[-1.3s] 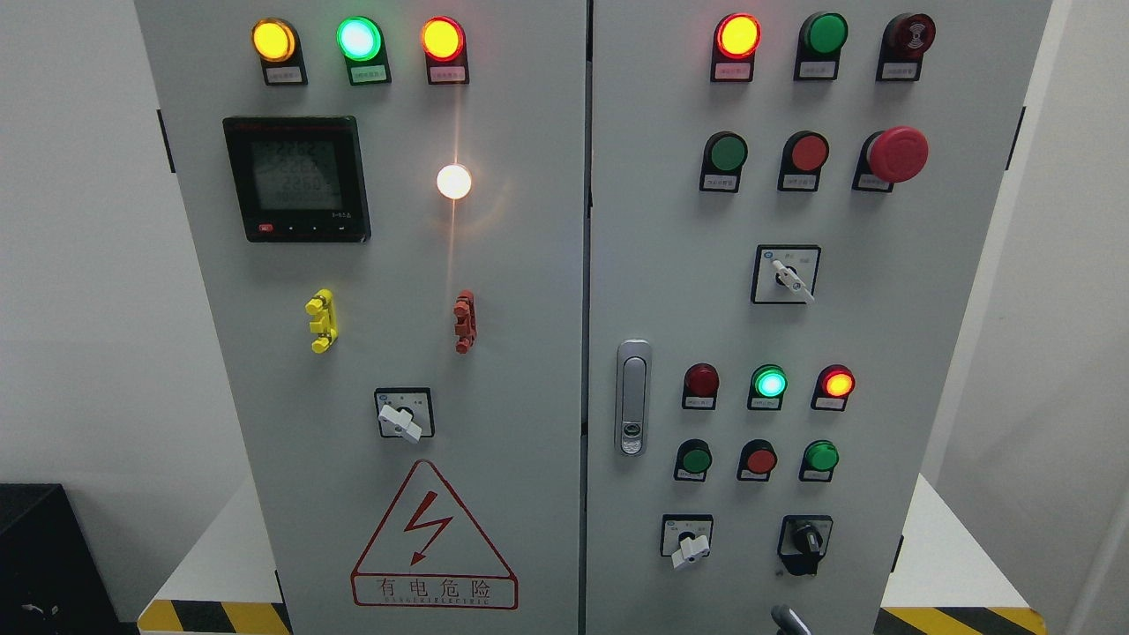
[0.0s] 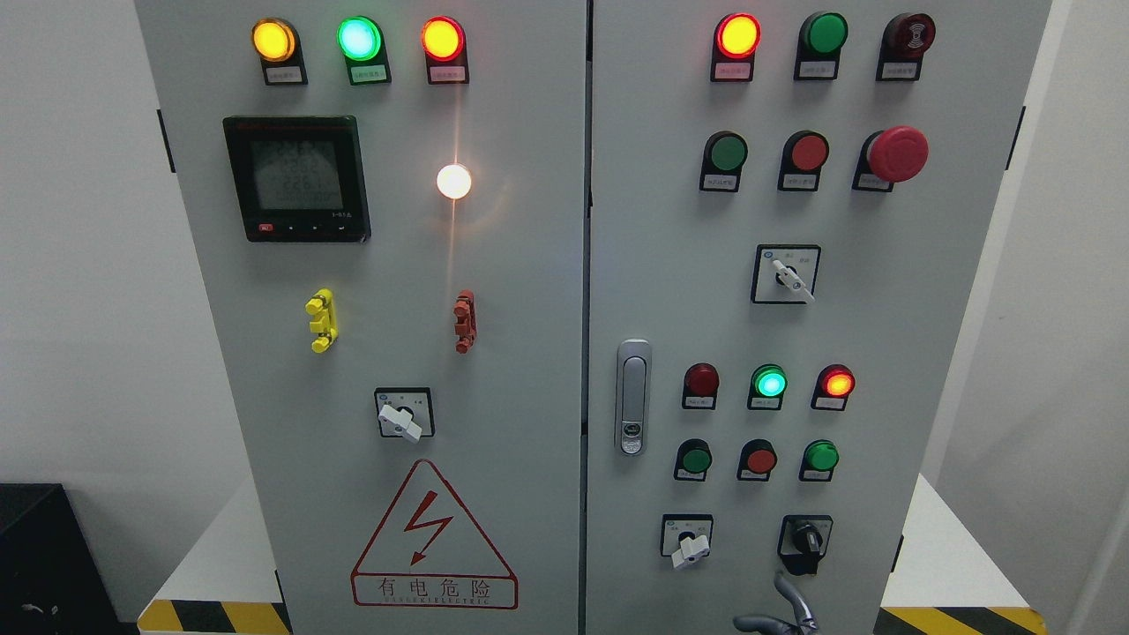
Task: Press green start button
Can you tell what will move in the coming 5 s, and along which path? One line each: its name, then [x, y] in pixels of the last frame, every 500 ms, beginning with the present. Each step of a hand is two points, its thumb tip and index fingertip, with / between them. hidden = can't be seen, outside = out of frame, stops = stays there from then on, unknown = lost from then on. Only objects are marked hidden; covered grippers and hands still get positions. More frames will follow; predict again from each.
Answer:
robot hand: [736, 623]/[780, 577] [728, 633]/[769, 552] [700, 633]/[757, 522] [678, 624]/[744, 503] [669, 604]/[729, 488] [660, 584]/[714, 474] [652, 569]/[703, 464] [647, 567]/[696, 465] [644, 572]/[691, 469] [641, 576]/[687, 474] [648, 611]/[709, 491]

